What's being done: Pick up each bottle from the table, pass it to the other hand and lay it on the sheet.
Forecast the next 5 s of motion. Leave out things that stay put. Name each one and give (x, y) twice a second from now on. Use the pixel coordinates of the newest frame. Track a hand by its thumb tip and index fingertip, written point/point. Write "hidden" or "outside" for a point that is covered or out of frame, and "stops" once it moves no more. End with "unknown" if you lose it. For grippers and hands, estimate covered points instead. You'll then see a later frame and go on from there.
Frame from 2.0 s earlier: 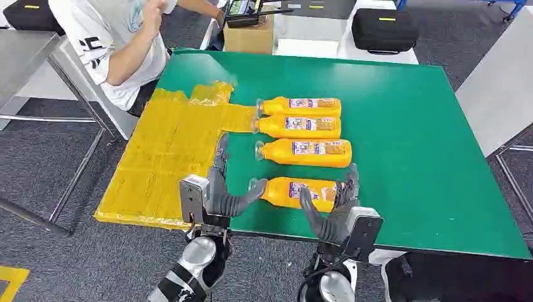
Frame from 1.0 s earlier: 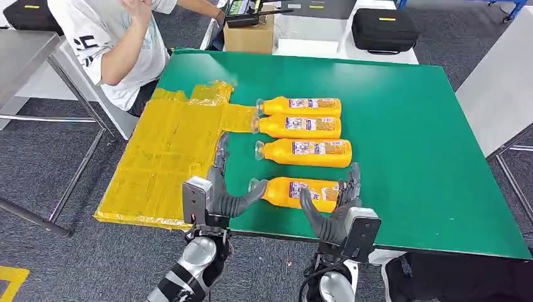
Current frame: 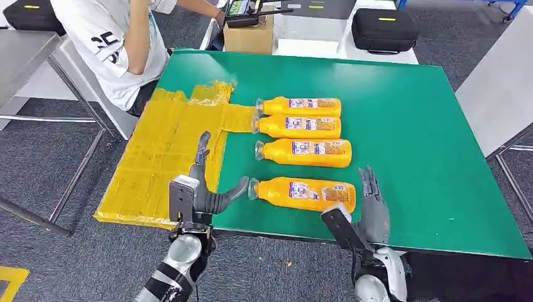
orange detergent bottle: (304, 194) (304, 194) (304, 194) (304, 194) (301, 189) (301, 189) (301, 181) (291, 157) (290, 148) (277, 145) (264, 143)
left robot hand: (246, 178)/(207, 133) (245, 179)/(208, 133) (247, 179)/(209, 133) (252, 179)/(212, 132) (255, 174)/(219, 126) (256, 171)/(221, 124) (253, 169)/(214, 126) (234, 166)/(195, 126) (235, 166)/(198, 126) (249, 173)/(220, 133) (263, 180)/(242, 140)
right robot hand: (331, 209)/(361, 169) (333, 209)/(357, 169) (328, 208)/(351, 166) (323, 206)/(341, 169) (325, 201)/(326, 174) (326, 202)/(324, 174) (319, 202)/(327, 173) (304, 199)/(324, 163) (301, 191)/(325, 158) (293, 184)/(314, 149) (286, 178)/(303, 140)
human hand on the left: outside (165, 39)/(171, 48) (167, 38)/(172, 47) outside outside outside outside outside outside outside (162, 28)/(176, 32)

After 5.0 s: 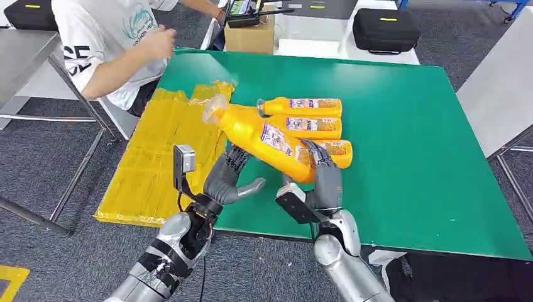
orange detergent bottle: (264, 143) (247, 154) (245, 152) (241, 148) (224, 132) (201, 127) (174, 144) (164, 158) (158, 170) (156, 173) (156, 174)
orange detergent bottle: (305, 152) (308, 154) (313, 177) (316, 195) stops
left robot hand: (263, 180)/(242, 140) (264, 172)/(233, 138) (262, 167)/(229, 135) (255, 159)/(222, 131) (233, 137)/(202, 121) (213, 143)/(183, 117) (183, 159)/(178, 127) (177, 169)/(177, 138) (177, 177)/(177, 148) (177, 186)/(176, 151) (182, 184)/(177, 141)
right robot hand: (286, 178)/(303, 140) (271, 188)/(286, 149) (267, 189)/(282, 150) (266, 192)/(282, 150) (271, 198)/(298, 150) (299, 181)/(343, 138) (312, 174)/(361, 132) (313, 173)/(361, 130) (312, 173)/(358, 128) (312, 171)/(354, 128) (314, 172)/(345, 136)
human hand on the left: (162, 28)/(176, 32) (254, 139)/(261, 150) (260, 165)/(261, 179) (249, 164)/(248, 180) (168, 56)/(178, 64) (153, 57)/(160, 64) (155, 85)/(160, 94) (155, 90)/(160, 100) stops
human hand on the right: outside outside outside outside outside (525, 286)/(516, 292) (484, 288)/(474, 291) (486, 293)/(477, 292) (503, 299)/(495, 293) outside outside

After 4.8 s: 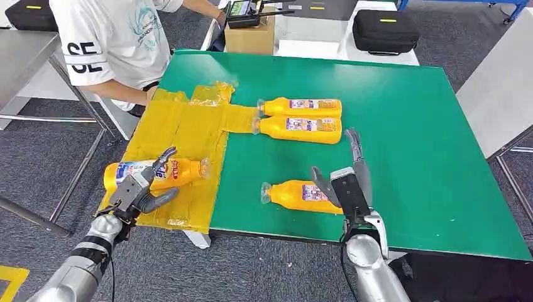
orange detergent bottle: (156, 174) (155, 174) (155, 174) (155, 174) (156, 174) (181, 98) (189, 88) stops
orange detergent bottle: (316, 196) (316, 196) (316, 196) (317, 196) (317, 195) (318, 195) (304, 154) (297, 143) (284, 146) (267, 151) (255, 162)
left robot hand: (177, 191)/(175, 148) (191, 173)/(179, 130) (203, 163)/(182, 119) (208, 163)/(184, 117) (208, 162)/(186, 115) (208, 159)/(187, 113) (207, 157)/(181, 118) (234, 164)/(216, 123) (256, 169)/(237, 129) (268, 167)/(250, 120) (264, 152)/(254, 115)
right robot hand: (314, 169)/(349, 130) (313, 178)/(340, 146) (316, 190)/(332, 160) (323, 203)/(327, 172) (328, 206)/(324, 180) (331, 206)/(324, 179) (316, 183)/(326, 153) (304, 176)/(318, 146) (291, 175)/(302, 144) (274, 177)/(284, 146) (265, 185)/(275, 146)
human hand on the left: (156, 90)/(160, 99) (156, 90)/(160, 99) (154, 73)/(159, 81) (148, 91)/(145, 103) (133, 162)/(116, 185) (153, 82)/(151, 87) (163, 73)/(163, 80) (168, 73)/(164, 79) stops

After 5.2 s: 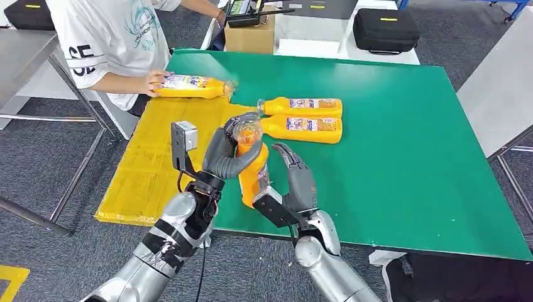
orange detergent bottle: (253, 167) (232, 177) (189, 164) (143, 148) (140, 156) (138, 165) (151, 189) (152, 194) (152, 199) (150, 201) (157, 181)
orange detergent bottle: (298, 128) (298, 128) (298, 128) (298, 128) (302, 129) (303, 199) stops
left robot hand: (260, 144)/(255, 116) (232, 132)/(228, 114) (200, 123)/(190, 104) (185, 122)/(180, 104) (187, 133)/(183, 115) (192, 147)/(191, 128) (206, 191)/(211, 172) (216, 199)/(213, 162) (223, 200)/(212, 148) (218, 178)/(198, 124) (219, 171)/(196, 120)
right robot hand: (263, 189)/(274, 144) (279, 181)/(316, 138) (294, 178)/(336, 137) (298, 177)/(343, 134) (299, 176)/(344, 133) (297, 180)/(341, 135) (293, 184)/(335, 137) (294, 183)/(336, 134) (296, 181)/(337, 133) (303, 183)/(337, 142) (316, 194)/(331, 166)
human hand on the left: (168, 73)/(164, 79) (168, 73)/(164, 79) (168, 74)/(164, 80) (170, 60)/(177, 69) (275, 119)/(282, 133) (274, 181)/(277, 199) (270, 179)/(269, 199) (206, 108)/(212, 122) (150, 72)/(157, 83) (131, 161)/(122, 180) (156, 172)/(145, 195)

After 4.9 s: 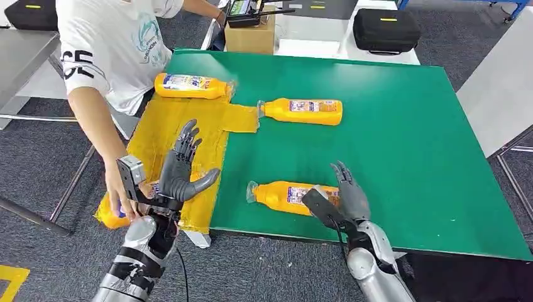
orange detergent bottle: (150, 199) (183, 109) (184, 106) (185, 102) stops
orange detergent bottle: (301, 199) (302, 191) (300, 173) (299, 155) (291, 139) (278, 138) (256, 155) (252, 158) (240, 155) (210, 145) (175, 142)
orange detergent bottle: (301, 111) (301, 111) (301, 111) (301, 111) (301, 111) (301, 111) (301, 111) (301, 111) (306, 119) (308, 161) (305, 196)
left robot hand: (218, 171)/(195, 121) (222, 169)/(200, 118) (222, 164)/(196, 117) (223, 160)/(192, 116) (243, 160)/(217, 113) (259, 172)/(242, 123) (263, 169)/(252, 121) (264, 170)/(251, 121) (251, 156)/(236, 119) (222, 137)/(198, 117) (192, 139)/(161, 121)
right robot hand: (315, 191)/(332, 164) (321, 204)/(328, 173) (316, 199)/(327, 165) (311, 195)/(326, 157) (297, 185)/(319, 148) (290, 181)/(308, 141) (270, 189)/(280, 148) (267, 191)/(276, 150) (266, 198)/(278, 152) (274, 197)/(299, 149) (299, 186)/(340, 143)
human hand on the left: (150, 192)/(135, 217) (180, 93)/(186, 108) (172, 76)/(178, 86) (165, 59)/(170, 64) (160, 83)/(166, 89) (160, 83)/(166, 89) (160, 83)/(166, 89) (224, 94)/(235, 90) (271, 110)/(280, 113) (277, 148)/(279, 166) (257, 125)/(260, 142)

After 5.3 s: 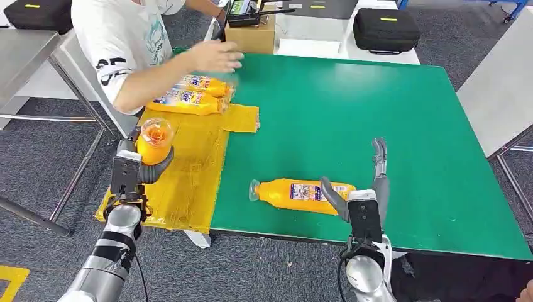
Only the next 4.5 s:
orange detergent bottle: (152, 147) (140, 151) (156, 166) (173, 177) (177, 176) (177, 176) (180, 163) (182, 142) (183, 119) (182, 117)
orange detergent bottle: (305, 196) (305, 196) (305, 196) (305, 196) (306, 196) (306, 195) (305, 192) (305, 189) (316, 182) (306, 164)
left robot hand: (172, 150)/(142, 128) (165, 161)/(152, 129) (180, 178)/(174, 144) (195, 191)/(193, 155) (193, 186)/(193, 152) (168, 175)/(174, 142) (184, 168)/(180, 131) (204, 163)/(190, 122) (221, 167)/(206, 123) (223, 165)/(202, 123)
right robot hand: (324, 179)/(376, 139) (329, 179)/(385, 140) (329, 177)/(383, 136) (328, 175)/(381, 133) (326, 174)/(374, 132) (317, 180)/(350, 144) (316, 189)/(337, 157) (318, 198)/(324, 170) (332, 198)/(330, 170) (320, 192)/(327, 162)
human hand on the left: (235, 44)/(243, 55) (135, 15)/(151, 17) (134, 17)/(149, 20) (134, 18)/(149, 20) (138, 22)/(154, 24) (139, 35)/(152, 39) (149, 87)/(152, 102) (157, 119)/(154, 140) (137, 132)/(134, 143) outside
human hand on the right: (530, 281)/(522, 284) (508, 276)/(496, 277) (510, 281)/(498, 279) (511, 285)/(500, 279) outside outside outside outside outside outside

